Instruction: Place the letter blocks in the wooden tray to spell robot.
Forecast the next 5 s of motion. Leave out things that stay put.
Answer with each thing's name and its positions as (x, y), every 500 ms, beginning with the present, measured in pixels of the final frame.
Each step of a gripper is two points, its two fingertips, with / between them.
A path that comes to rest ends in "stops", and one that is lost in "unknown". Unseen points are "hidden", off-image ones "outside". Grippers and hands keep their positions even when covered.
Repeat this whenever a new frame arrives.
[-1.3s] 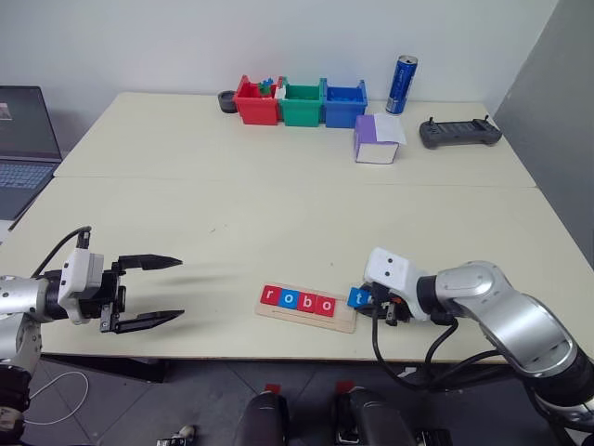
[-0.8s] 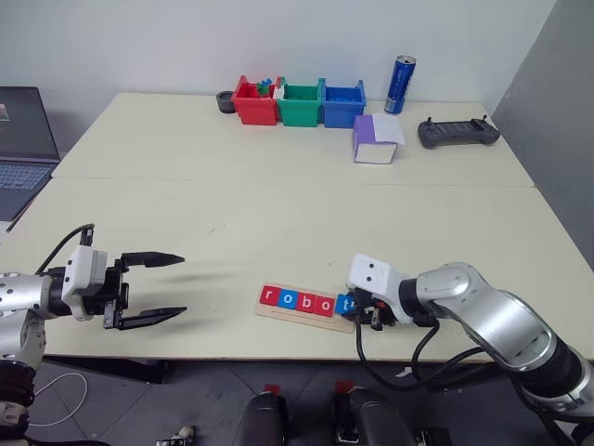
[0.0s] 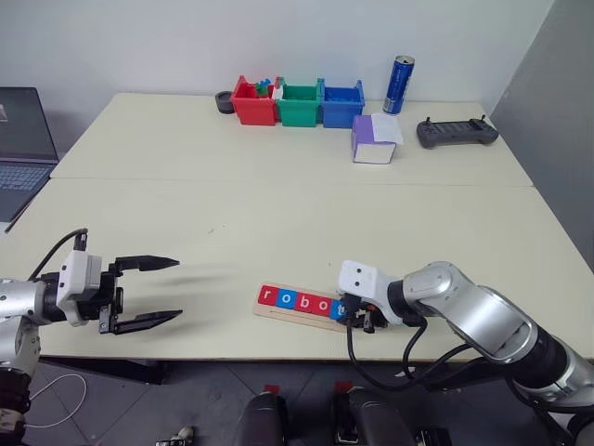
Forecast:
blue letter t block: (340, 310) (339, 308) (339, 308) (339, 308) (339, 308) (339, 308) (339, 308) (339, 308) (338, 308) (340, 301) (347, 290)
wooden tray: (303, 308) (302, 307) (302, 307) (302, 307) (302, 307) (302, 307) (302, 307) (302, 307) (301, 306) (304, 299) (312, 290)
red letter r block: (268, 295) (265, 297) (265, 297) (265, 297) (265, 297) (265, 297) (265, 297) (265, 297) (265, 296) (268, 289) (276, 281)
blue letter o block: (286, 299) (284, 300) (284, 300) (284, 300) (284, 300) (284, 300) (284, 300) (284, 300) (283, 299) (286, 292) (294, 284)
red letter b block: (304, 303) (302, 303) (302, 303) (302, 303) (302, 303) (302, 303) (302, 303) (302, 303) (301, 302) (303, 295) (311, 286)
red letter o block: (322, 307) (320, 306) (320, 306) (320, 306) (320, 306) (320, 306) (320, 306) (320, 306) (319, 305) (322, 297) (328, 287)
right gripper: (342, 300)/(336, 321) (339, 298)/(334, 319) (338, 293)/(332, 328) (336, 307)/(330, 329) (337, 315)/(331, 324) (338, 311)/(333, 325) (339, 305)/(334, 328) (337, 294)/(330, 331) (335, 291)/(328, 331) (334, 285)/(328, 320) (351, 271)/(347, 306)

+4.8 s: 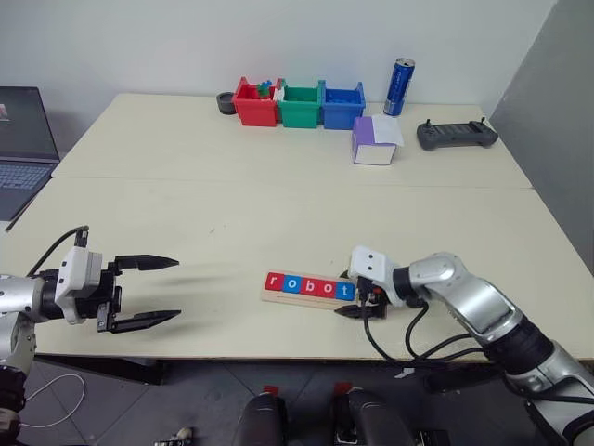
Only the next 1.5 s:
blue letter t block: (345, 292) (349, 287) (353, 282) (351, 280)
left gripper: (180, 263)/(182, 311) (176, 244)/(179, 294) (172, 224)/(176, 277) (167, 208)/(174, 261)
right gripper: (339, 276)/(333, 310) (369, 263)/(368, 301) (398, 250)/(404, 291) (430, 237)/(436, 282)

